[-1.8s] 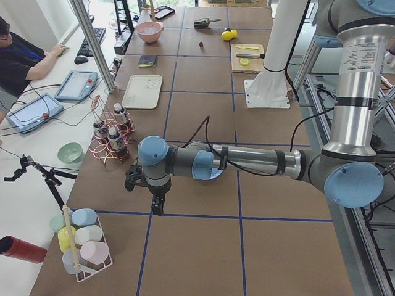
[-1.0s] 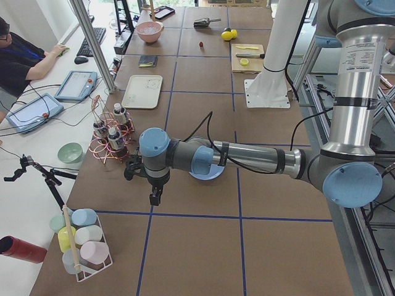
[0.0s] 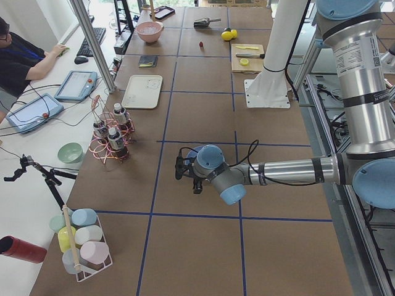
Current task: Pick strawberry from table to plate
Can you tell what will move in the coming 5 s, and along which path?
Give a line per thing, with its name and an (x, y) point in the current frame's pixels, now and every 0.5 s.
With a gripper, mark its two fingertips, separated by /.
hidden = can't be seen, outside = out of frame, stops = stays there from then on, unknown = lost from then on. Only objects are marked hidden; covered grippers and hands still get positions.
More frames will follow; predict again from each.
blue plate: (206, 163) (206, 163) (206, 163) (206, 163) (206, 162) (198, 148) (191, 134) (186, 115) (185, 91) (191, 90) (197, 90)
robot's left gripper: (194, 188)/(195, 169) (198, 189)/(199, 171) (201, 189)/(200, 173) (202, 187)/(201, 173) (202, 183)/(202, 176) (202, 178)/(202, 177) (203, 162)/(203, 161) (184, 126)/(184, 125) (192, 100)/(192, 99) (204, 99)/(204, 99) (208, 101)/(206, 98)

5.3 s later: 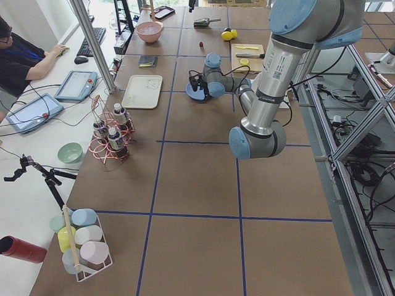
red strawberry: (201, 44) (201, 44) (201, 44) (201, 44) (201, 44) (201, 44) (199, 45) (193, 46) (187, 47) (189, 58) (196, 76)
robot's left gripper: (205, 100)/(202, 91) (194, 97)/(190, 84) (180, 99)/(178, 85) (179, 99)/(177, 86) (179, 101)/(177, 88) (179, 102)/(177, 89) (179, 103)/(177, 90) (177, 103)/(175, 90) (167, 113)/(169, 101) (155, 133)/(160, 120) (150, 151)/(158, 138)
robot's right gripper: (191, 14)/(192, 11) (194, 31)/(195, 27) (199, 43)/(199, 38) (201, 46)/(201, 41) (202, 47)/(202, 42) (202, 47)/(202, 43) (201, 46)/(201, 44) (197, 42)/(197, 40) (187, 45)/(187, 43) (190, 63)/(190, 61) (199, 82)/(198, 79)

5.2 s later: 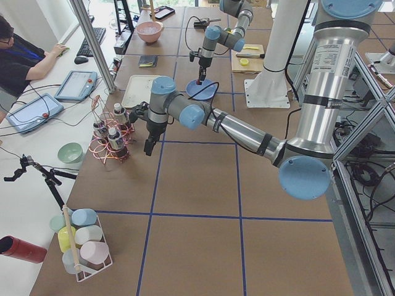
red strawberry: (199, 82) (199, 85) (200, 87) stops
robot's left gripper: (149, 155)/(157, 141) (146, 158)/(155, 145) (146, 159)/(154, 145) (145, 159)/(154, 146) (145, 160)/(154, 146) (144, 167)/(153, 152) (143, 198)/(152, 179) (160, 214)/(167, 193) (162, 216)/(169, 194) stops
robot's right gripper: (200, 86)/(199, 83) (200, 90)/(200, 87) (201, 91)/(201, 89) (202, 93)/(201, 86) (200, 84)/(199, 76) (192, 54)/(191, 46) (188, 26)/(185, 19) (191, 11)/(188, 6) (194, 6)/(193, 1) stops

